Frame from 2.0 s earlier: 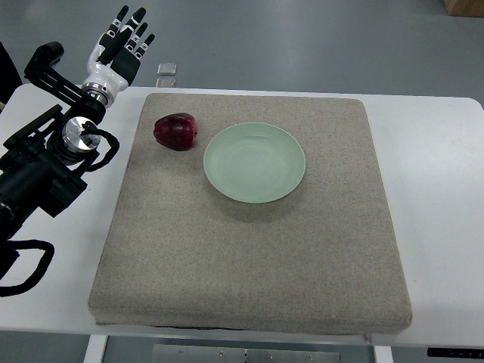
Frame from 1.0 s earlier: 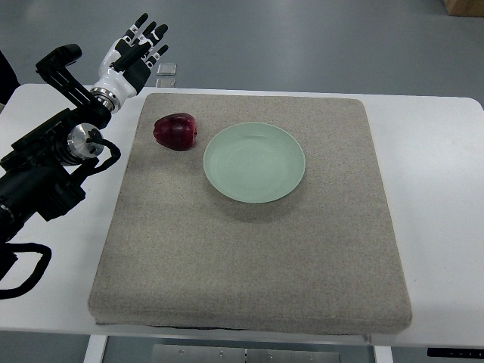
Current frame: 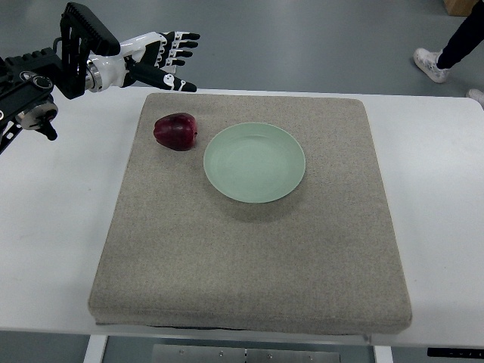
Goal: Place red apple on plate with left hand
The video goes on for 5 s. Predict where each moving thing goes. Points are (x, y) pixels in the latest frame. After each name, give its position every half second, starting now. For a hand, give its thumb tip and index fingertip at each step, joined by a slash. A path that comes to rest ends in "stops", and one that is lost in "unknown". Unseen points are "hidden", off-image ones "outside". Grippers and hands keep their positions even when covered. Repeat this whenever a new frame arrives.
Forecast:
red apple: (175, 132) (175, 132) (175, 132) (175, 132) (175, 133) (172, 136) (175, 124) (207, 131) (248, 144) (244, 145) (239, 145)
black and white robot hand: (195, 89)/(199, 36) (179, 126)/(200, 75) (174, 145)/(202, 96) (177, 153)/(205, 105) (178, 158)/(205, 115) (175, 159)/(199, 127) (179, 146)/(200, 115) (210, 153)/(233, 122) (248, 168)/(276, 136) (246, 170)/(278, 132) (243, 171)/(279, 126)

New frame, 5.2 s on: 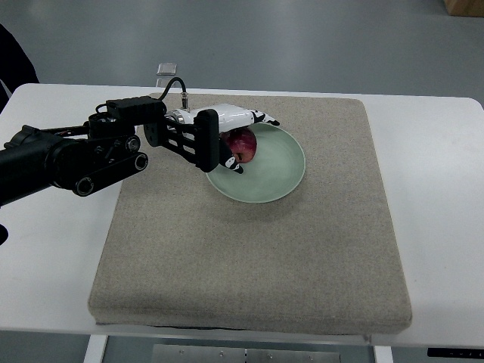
black and white robot hand: (242, 172)/(279, 124) (235, 149)/(268, 98) (217, 121)/(241, 66) (207, 85)/(209, 32) (188, 38)/(171, 2) (168, 28)/(157, 1) (167, 34)/(157, 2) (169, 29)/(156, 1) (168, 22)/(153, 0) (164, 16)/(147, 0) (159, 10)/(141, 0)

